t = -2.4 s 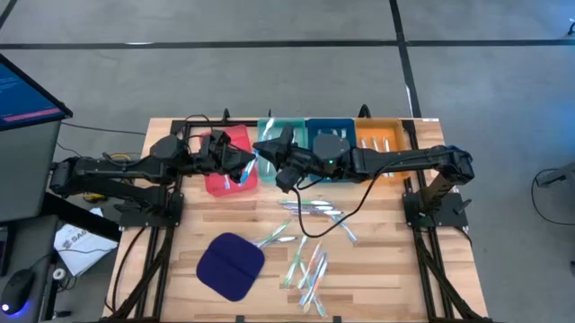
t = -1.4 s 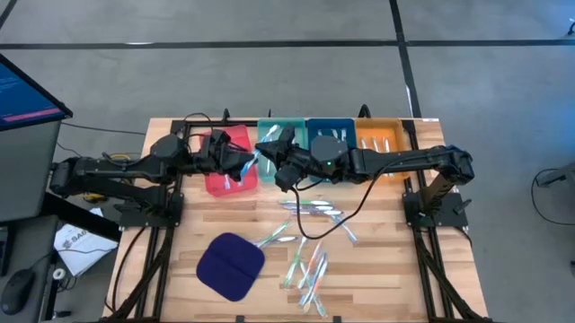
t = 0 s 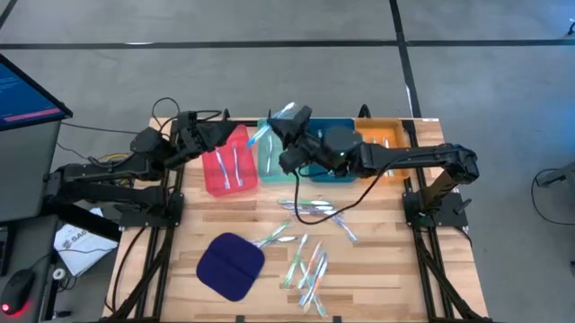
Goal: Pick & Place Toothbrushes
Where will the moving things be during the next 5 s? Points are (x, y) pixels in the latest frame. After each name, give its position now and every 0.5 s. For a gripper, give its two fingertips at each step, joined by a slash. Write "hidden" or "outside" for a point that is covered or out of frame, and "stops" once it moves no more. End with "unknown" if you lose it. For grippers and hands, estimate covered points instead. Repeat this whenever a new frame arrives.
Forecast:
blue and white toothbrush: (270, 124) (262, 134) (253, 144) (241, 145) (239, 153) (239, 161) (235, 163) (234, 157) (235, 146) (232, 144) (231, 141)
robot's left gripper: (238, 122)/(234, 122) (239, 125)/(235, 125) (238, 138)/(234, 141) (232, 149)/(231, 154) (228, 161)/(228, 164) (224, 180)/(224, 180) (211, 168)/(211, 168) (230, 165)/(230, 165) (220, 149)/(220, 149) (225, 138)/(225, 138) (214, 131)/(214, 131)
robot's right gripper: (267, 122)/(267, 121) (265, 121)/(265, 120) (250, 142)/(251, 142) (238, 147)/(238, 147) (244, 154)/(244, 154) (237, 157)/(237, 157) (235, 158)/(235, 158) (230, 154)/(231, 154) (232, 144)/(232, 144) (226, 143)/(226, 143) (226, 141)/(226, 141)

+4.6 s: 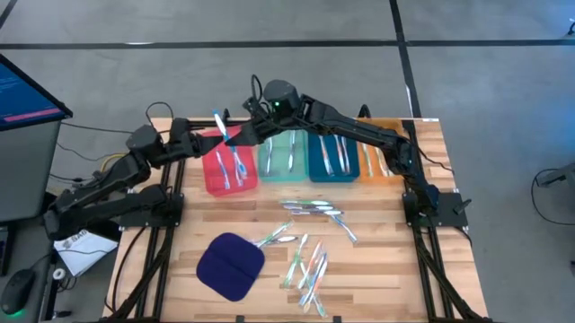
blue and white toothbrush: (231, 144) (231, 140) (232, 135) (233, 135) (235, 137) (236, 138) (237, 137) (237, 136) (238, 151) (240, 158) (242, 160)
robot's left gripper: (226, 137)/(226, 137) (214, 132)/(214, 132) (229, 126)/(223, 127) (229, 121)/(223, 123) (237, 124)/(233, 125) (236, 122)/(233, 123) (234, 122)/(234, 122) (235, 121)/(235, 120) (235, 135)/(235, 135) (241, 153)/(241, 153) (242, 147)/(243, 146)
robot's right gripper: (227, 143)/(227, 143) (227, 138)/(227, 138) (226, 133)/(226, 133) (229, 137)/(229, 137) (232, 135)/(232, 135) (232, 136)/(233, 136) (231, 134)/(233, 133) (234, 134)/(238, 133) (244, 144)/(243, 142) (244, 159)/(241, 156) (246, 163)/(242, 160)

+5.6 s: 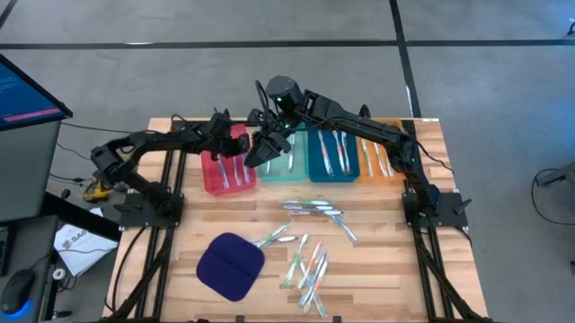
robot's left gripper: (244, 152)/(246, 151) (239, 143)/(245, 140) (231, 123)/(235, 122) (241, 148)/(242, 151) (246, 177)/(245, 182) (245, 198)/(242, 204) (242, 212)/(239, 218) (240, 221)/(236, 227) (238, 225)/(234, 231) (242, 217)/(239, 224) (243, 213)/(241, 220)
robot's right gripper: (250, 167)/(245, 164) (251, 168)/(246, 165) (262, 147)/(258, 137) (265, 176)/(267, 161) (303, 211)/(306, 195) (288, 236)/(287, 219) (276, 256)/(274, 240) (264, 258)/(267, 242) (259, 267)/(263, 254) (276, 258)/(276, 248) (279, 251)/(280, 244)

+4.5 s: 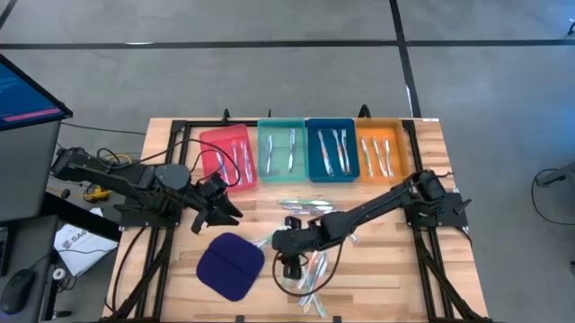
robot's left gripper: (242, 217)/(239, 224) (243, 213)/(241, 220) (244, 212)/(241, 219) (244, 212)/(241, 219) (244, 212)/(241, 219) (244, 210)/(242, 217) (245, 210)/(243, 216) (245, 210)/(243, 216) (244, 210)/(243, 216) (245, 210)/(243, 216) (247, 205)/(245, 211)
robot's right gripper: (276, 258)/(276, 248) (279, 251)/(280, 244) (278, 247)/(279, 240) (281, 242)/(283, 232) (280, 242)/(281, 230) (280, 250)/(280, 238) (278, 245)/(277, 237) (285, 239)/(285, 233) (285, 241)/(284, 230) (286, 235)/(286, 234) (290, 248)/(290, 248)

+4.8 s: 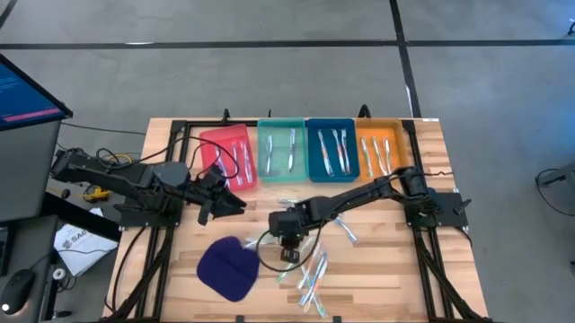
gray and white toothbrush: (271, 239) (283, 229) (291, 185) (291, 127) (272, 111) (259, 114) (257, 118) (255, 124) (254, 126) (254, 137) (254, 144)
robot's left gripper: (246, 206)/(244, 212) (247, 205)/(245, 211) (242, 197)/(239, 202) (238, 176)/(236, 181) (255, 141)/(253, 142) (257, 124)/(254, 124) (258, 125)/(255, 125) (256, 122)/(253, 122) (255, 122)/(254, 122) (255, 128)/(254, 128) (253, 148)/(253, 148)
robot's right gripper: (283, 243)/(283, 242) (302, 244)/(302, 244) (288, 199)/(288, 199) (302, 127)/(303, 126) (280, 123)/(280, 123) (265, 126)/(265, 126) (263, 132)/(264, 132) (261, 139)/(261, 139) (260, 140)/(261, 140) (259, 144)/(262, 143) (254, 160)/(259, 159)

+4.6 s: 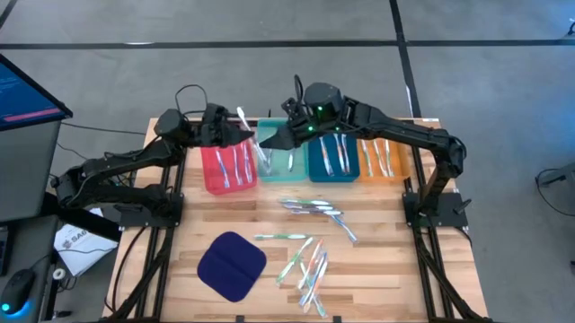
gray and white toothbrush: (254, 140) (254, 145) (253, 150) (252, 153) (253, 156) (258, 154) (277, 129) (287, 118) (282, 136) (286, 144) (289, 148)
robot's left gripper: (255, 133)/(254, 133) (253, 148)/(253, 148) (254, 146)/(254, 146) (254, 148)/(254, 148) (255, 148)/(253, 148) (254, 150)/(250, 150) (257, 152)/(256, 152) (256, 171)/(253, 173) (236, 167)/(232, 169) (233, 172)/(228, 174) (230, 177)/(225, 179)
robot's right gripper: (260, 145)/(263, 144) (253, 161)/(258, 159) (245, 159)/(250, 156) (242, 162)/(246, 160) (245, 163)/(245, 163) (252, 166)/(252, 166) (273, 130)/(273, 130) (281, 122)/(282, 122) (279, 143)/(280, 143) (282, 147)/(283, 147) (291, 154)/(292, 154)

